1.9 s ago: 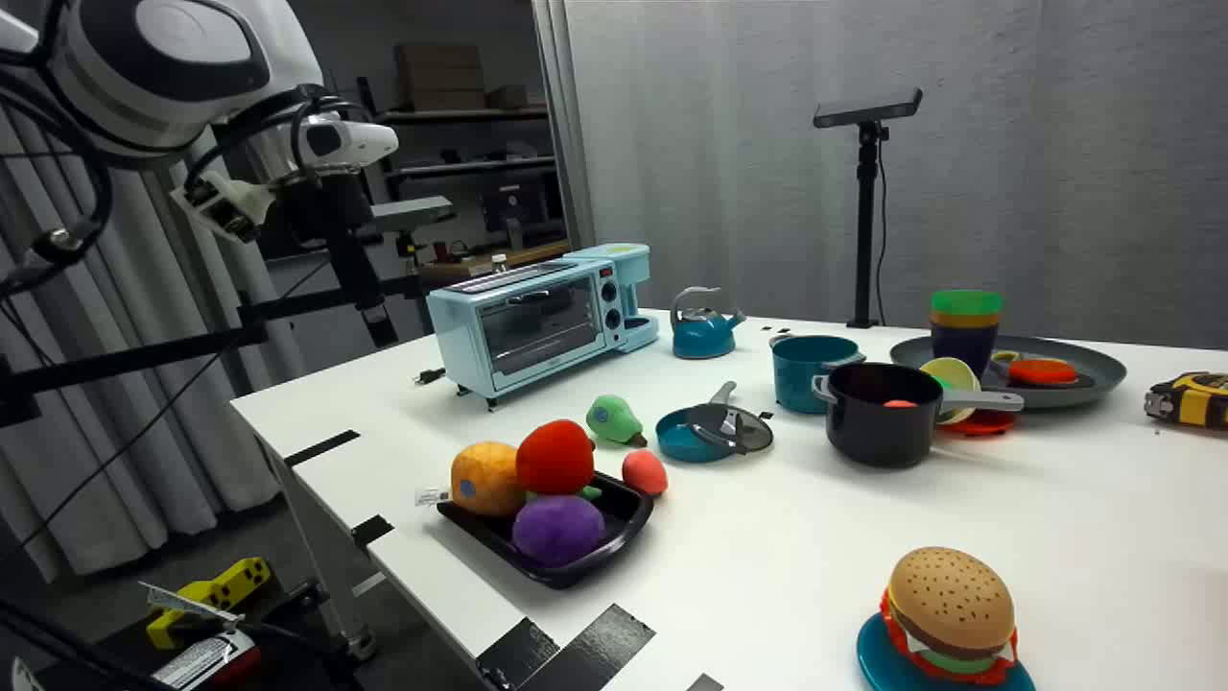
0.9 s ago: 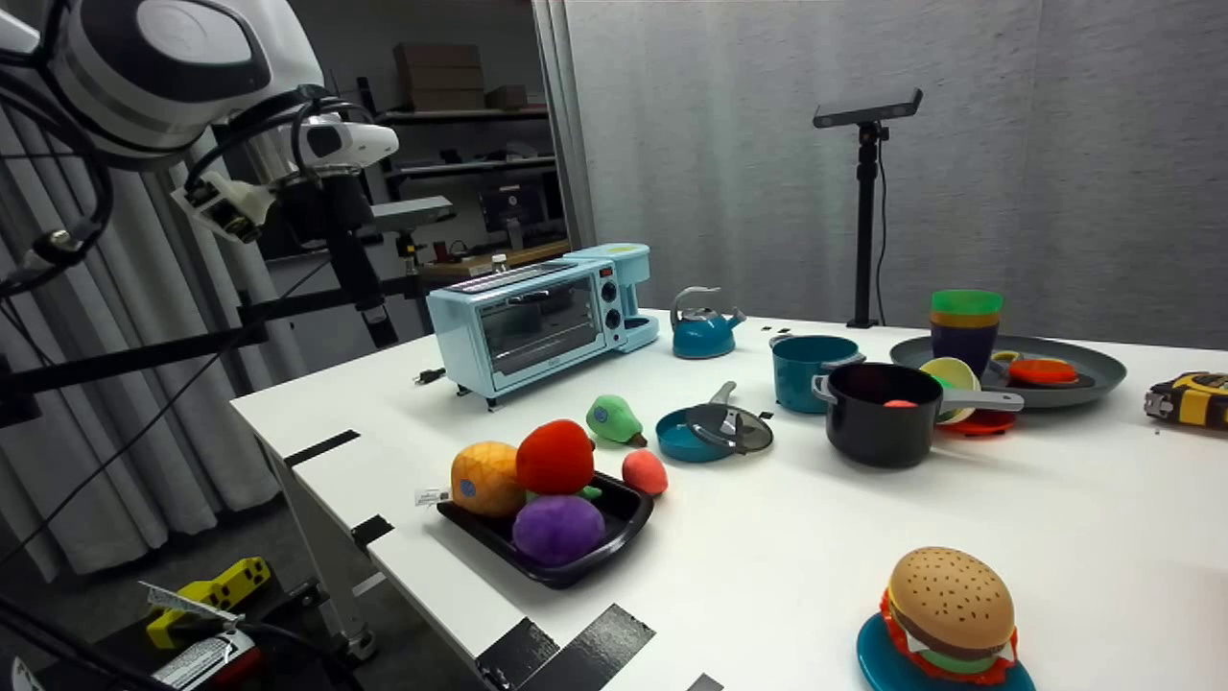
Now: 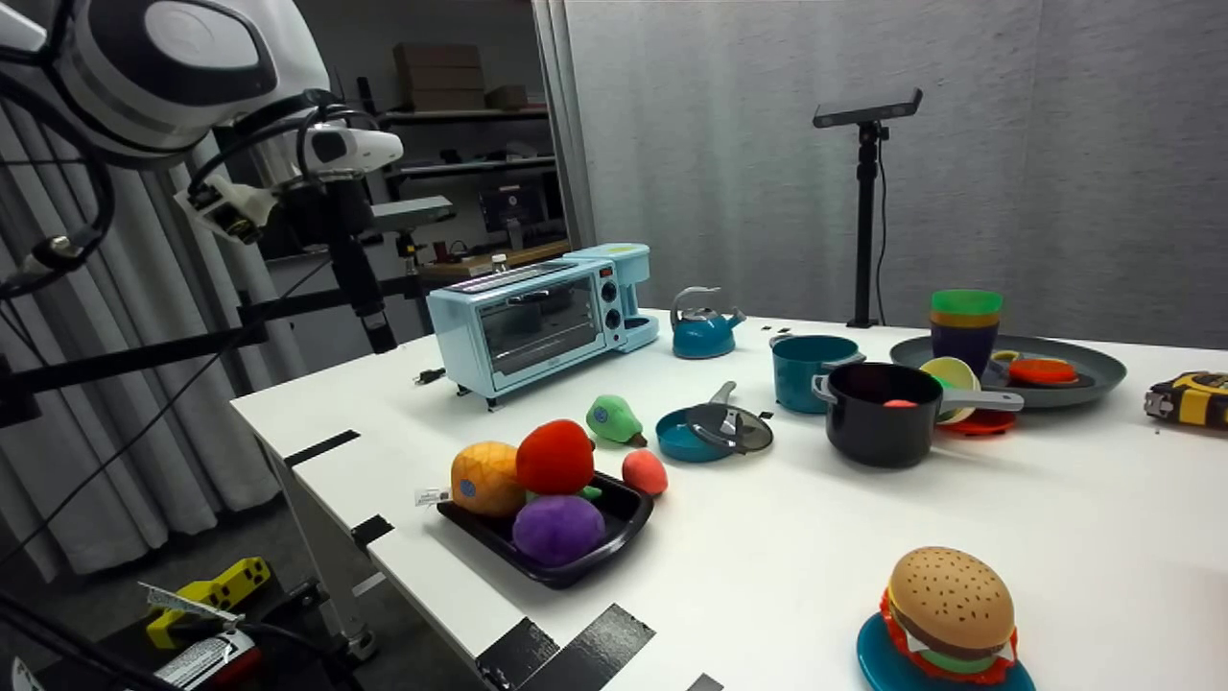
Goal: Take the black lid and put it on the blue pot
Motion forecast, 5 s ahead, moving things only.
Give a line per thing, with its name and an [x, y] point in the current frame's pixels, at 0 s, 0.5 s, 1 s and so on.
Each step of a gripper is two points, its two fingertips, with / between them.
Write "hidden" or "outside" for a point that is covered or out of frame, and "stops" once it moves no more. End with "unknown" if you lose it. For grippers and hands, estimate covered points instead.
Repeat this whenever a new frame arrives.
gripper: [385, 351]/[383, 346] [398, 377]/[394, 368] [397, 375]/[393, 366] [397, 378]/[393, 369] [452, 385]/[444, 376] [524, 383]/[509, 375] [535, 385]/[518, 378] [522, 395]/[507, 386] [581, 414]/[572, 400] [609, 425]/[602, 410] [610, 425]/[603, 410]

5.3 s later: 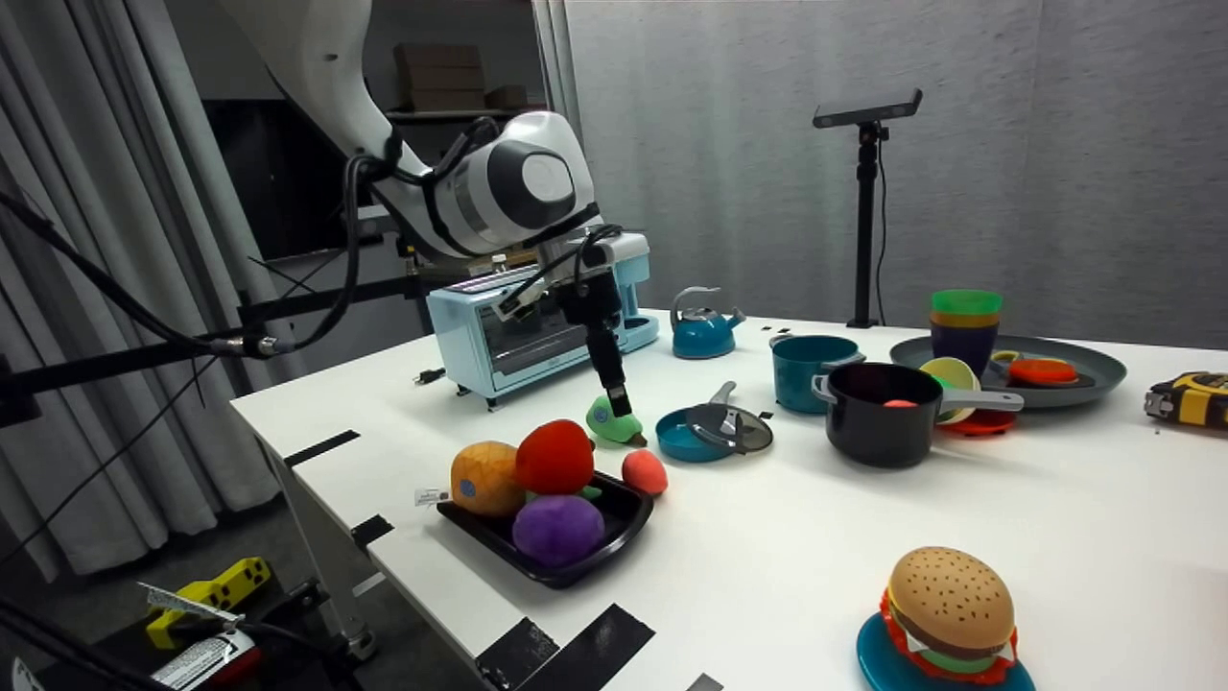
gripper: [622, 415]/[617, 397] [678, 381]/[670, 357] [704, 405]/[683, 375] [733, 412]/[707, 384] [744, 420]/[702, 393] [776, 425]/[719, 395] [786, 426]/[725, 395] [786, 427]/[725, 395] [796, 426]/[728, 398] [775, 422]/[707, 397] [776, 421]/[706, 398]

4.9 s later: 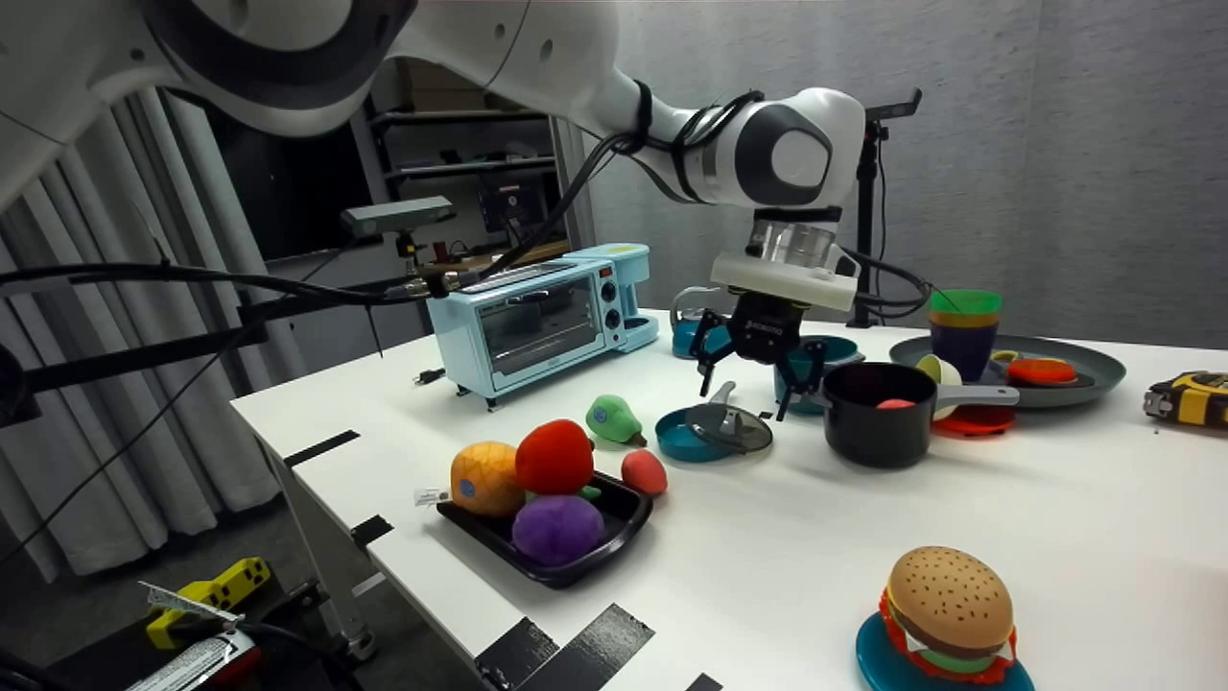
black glass lid: [729, 428] [729, 428] [729, 428] [729, 428] [729, 428] [729, 428] [734, 420] [740, 407] [747, 395] [749, 379] [752, 363]
toy lime half: [933, 388] [914, 386] [896, 385] stops
gripper: [775, 421]/[706, 398] [759, 420]/[691, 402] [756, 420]/[689, 402] [774, 426]/[704, 407] [770, 442]/[701, 421] [772, 432]/[705, 413] [750, 433]/[717, 423] [738, 428]/[725, 425] [748, 410]/[735, 407] [764, 365]/[750, 362] [757, 366]/[745, 364]

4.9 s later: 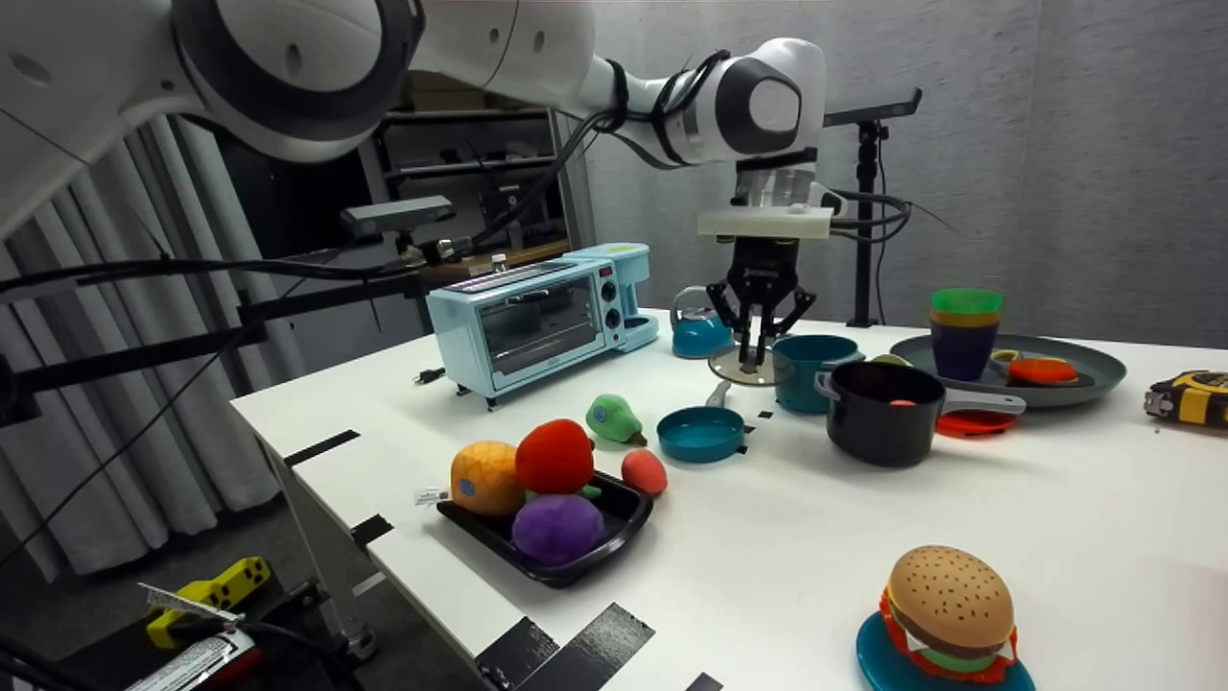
black glass lid: [750, 365] [764, 344] [787, 326] [815, 325] [821, 338] [818, 345] stops
gripper: [757, 366]/[745, 364] [769, 341]/[757, 340] [793, 321]/[782, 320] [821, 325]/[810, 324] [824, 349]/[813, 347] [820, 345]/[810, 343] [819, 345]/[800, 343] [823, 347]/[773, 343] [834, 321]/[776, 319] [836, 298]/[780, 298] [825, 300]/[771, 299]

